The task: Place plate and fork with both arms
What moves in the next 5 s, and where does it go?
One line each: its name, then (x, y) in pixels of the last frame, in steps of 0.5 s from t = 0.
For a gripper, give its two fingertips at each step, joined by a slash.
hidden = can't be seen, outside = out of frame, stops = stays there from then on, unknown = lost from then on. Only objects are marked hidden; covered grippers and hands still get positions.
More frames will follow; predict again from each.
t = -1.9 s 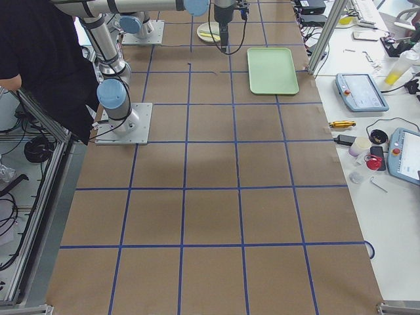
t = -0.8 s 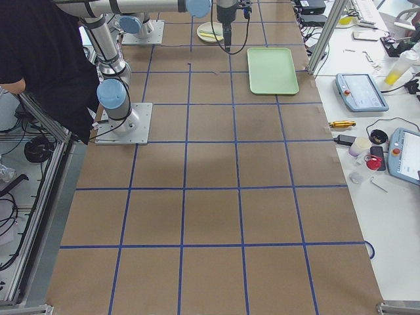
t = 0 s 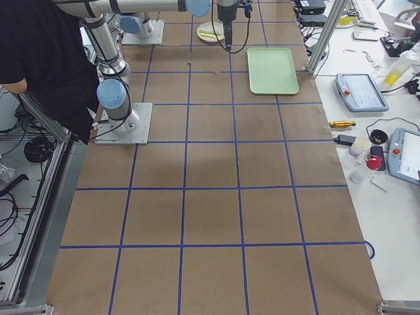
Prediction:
cream round plate: (211, 32) (211, 32) (211, 32) (211, 32) (211, 32) (211, 32) (211, 32) (212, 31) (218, 27) (229, 25) (241, 24)
yellow plastic fork: (211, 35) (211, 35) (211, 35) (211, 35) (211, 35) (211, 35) (211, 35) (212, 34) (218, 30) (228, 27) (240, 27)
pale green spoon: (211, 32) (211, 32) (211, 32) (211, 32) (211, 32) (211, 32) (211, 32) (211, 31) (217, 26) (228, 24) (239, 24)
robot's left gripper: outside outside outside/(218, 3) (214, 2)/(215, 10) (210, 14)/(210, 21) (208, 19)/(208, 25) (210, 22)/(210, 24) (210, 21)/(210, 22) (216, 17)/(216, 17) (225, 12)/(225, 13) (238, 16)/(238, 16)

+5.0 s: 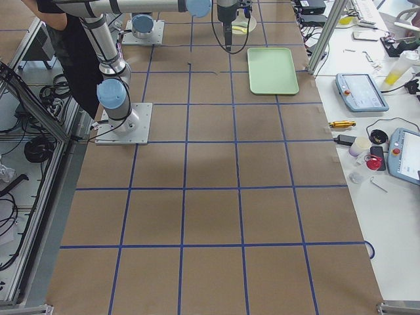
cream round plate: (240, 24) (254, 34) (267, 44) (271, 52) (275, 60) (274, 62) (273, 64) stops
yellow plastic fork: (239, 26) (252, 37) (265, 49) (269, 57) (273, 65) (272, 67) (271, 69) stops
pale green spoon: (238, 23) (252, 34) (265, 45) (269, 53) (272, 60) (271, 62) (270, 64) stops
robot's left gripper: (236, 15)/(236, 15) (251, 25)/(251, 25) (262, 35)/(262, 35) (267, 44)/(267, 44) (268, 50)/(268, 50) (267, 53)/(267, 53) (266, 55)/(266, 55) (266, 55)/(266, 56) (266, 56)/(266, 56) (263, 54)/(265, 56) (258, 34)/(262, 40)

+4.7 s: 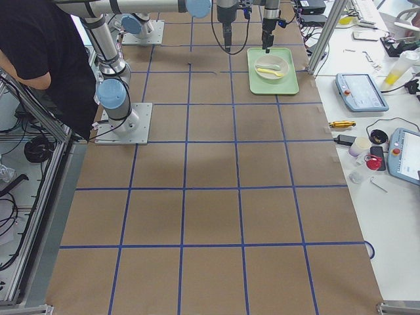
robot's left gripper: (263, 49)/(266, 52) (253, 25)/(256, 31) outside/(239, 6) outside outside outside outside/(221, 1) outside/(220, 2) stops
robot's right gripper: (227, 39)/(228, 52) (227, 39)/(228, 52) (227, 39)/(228, 52) (227, 39)/(228, 52) (229, 41)/(230, 53) (244, 48)/(245, 60) (260, 54)/(263, 65) (270, 62)/(270, 73) (278, 63)/(274, 73) (276, 64)/(272, 73) (274, 67)/(272, 72)

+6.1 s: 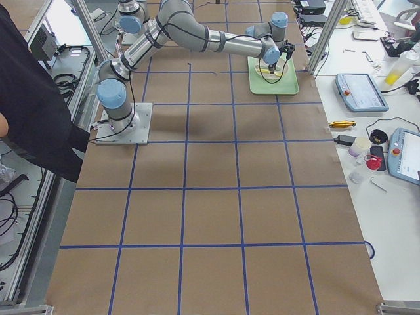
yellow plastic fork: (270, 72) (269, 70) (269, 68) (269, 71) (267, 77) (268, 82) (270, 85) stops
robot's right gripper: (273, 70)/(271, 73) (271, 72)/(270, 74) (272, 70)/(271, 72) (270, 65)/(270, 67) (266, 74)/(266, 76) (269, 83)/(269, 85) (271, 86)/(272, 88) (272, 81)/(273, 88) (264, 66)/(267, 79) (238, 53)/(239, 66) (221, 49)/(220, 62)

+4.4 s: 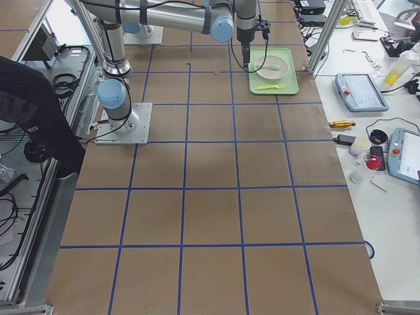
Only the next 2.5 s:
robot's right gripper: (244, 54)/(245, 67) (222, 50)/(222, 62) (219, 47)/(219, 59) (223, 39)/(223, 52) (222, 39)/(222, 51) (226, 39)/(226, 52)

